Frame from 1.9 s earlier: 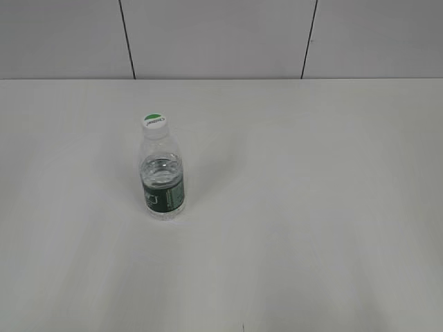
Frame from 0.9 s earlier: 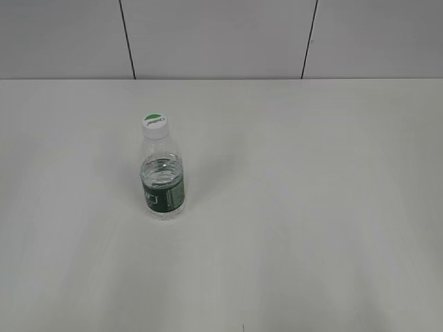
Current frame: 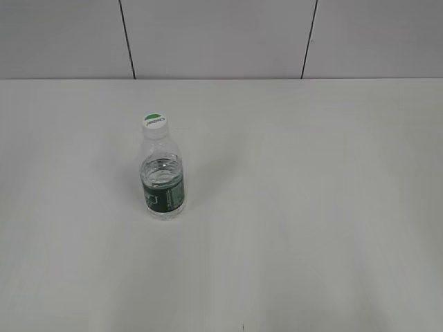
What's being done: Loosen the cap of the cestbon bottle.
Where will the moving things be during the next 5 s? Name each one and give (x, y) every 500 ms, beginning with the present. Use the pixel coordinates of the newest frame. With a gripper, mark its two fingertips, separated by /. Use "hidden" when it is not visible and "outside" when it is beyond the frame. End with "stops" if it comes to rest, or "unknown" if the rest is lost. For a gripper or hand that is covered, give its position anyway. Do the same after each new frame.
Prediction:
clear Cestbon water bottle with white cap: (161, 171) (161, 171) (161, 171) (161, 171) (161, 171) (161, 171) (161, 171) (162, 171) (169, 171) (171, 173) (175, 167)
robot's left gripper: outside outside outside (23, 76)/(51, 81) (76, 90)/(91, 99) (94, 118)/(103, 132) (114, 164)/(115, 182) (150, 177)/(148, 197) (166, 183)/(164, 203) (165, 186)/(163, 206) (166, 177)/(166, 195)

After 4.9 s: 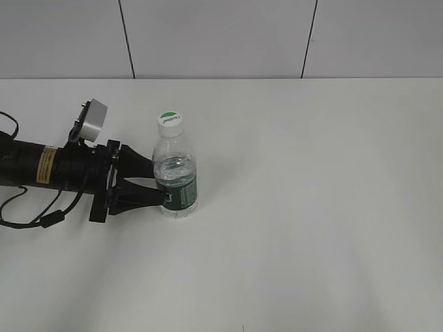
clear Cestbon water bottle with white cap: (174, 168) (178, 165) (180, 166) (180, 166) (181, 169) (182, 169) (183, 168) (184, 166) (192, 166) (203, 165) (214, 165)
robot's left gripper: (166, 177)/(166, 195) (167, 168)/(169, 187) (193, 170)/(196, 190) (204, 169)/(210, 189) (205, 172)/(210, 191) (208, 173)/(212, 192) (208, 175)/(212, 191) (208, 174)/(212, 189) (215, 170)/(219, 189) (237, 168)/(241, 189) (236, 166)/(241, 187)
robot's right gripper: outside outside outside outside outside outside outside outside outside outside (345, 53)/(384, 65)

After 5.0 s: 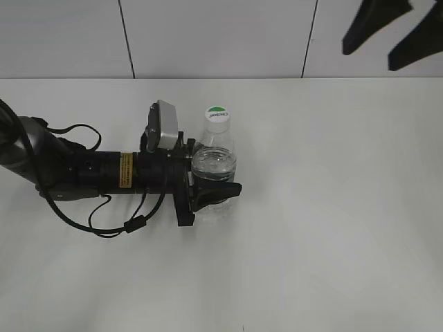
robot's right gripper: (335, 52)/(374, 63) (241, 75)/(278, 86) (208, 103)/(243, 113) (205, 108)/(240, 117) (210, 109)/(242, 116) (206, 113)/(239, 118) (203, 124)/(236, 127) (194, 111)/(227, 114) (196, 120)/(229, 121) (196, 125)/(229, 126) (201, 132)/(234, 132)

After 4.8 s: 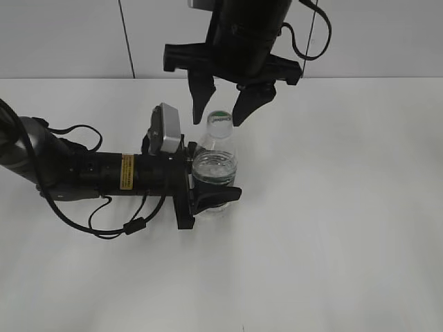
robot's right gripper: (198, 123)/(231, 124) (203, 130)/(234, 130) (208, 130)/(231, 129) (208, 130)/(231, 129) (211, 132)/(230, 126) (217, 135)/(229, 122) (221, 137)/(225, 121) (225, 138)/(223, 121) stops

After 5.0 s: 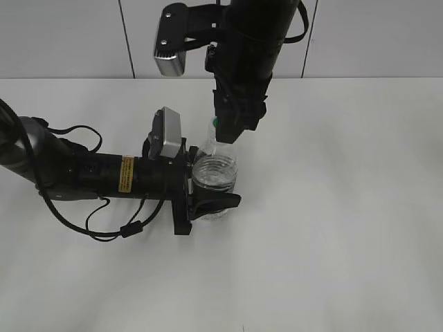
robot's right gripper: (226, 140)/(222, 119) (222, 143)/(218, 117) (219, 125)/(224, 98) (207, 107)/(237, 96) (197, 102)/(235, 106) (200, 112)/(238, 115) (197, 123)/(234, 126) (202, 124)/(230, 126) (205, 125)/(228, 126) (206, 128)/(226, 123) (210, 131)/(222, 119)

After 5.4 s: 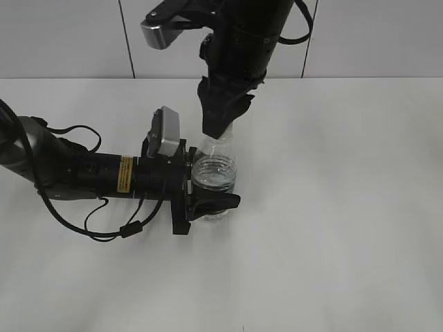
robot's right gripper: (213, 133)/(218, 118) (216, 135)/(216, 118) (217, 136)/(215, 119) (216, 137)/(214, 119) (215, 138)/(212, 117) (211, 140)/(210, 114) (208, 115)/(220, 92) (202, 102)/(236, 98) (205, 122)/(240, 120) (205, 137)/(240, 135) (206, 138)/(238, 137)

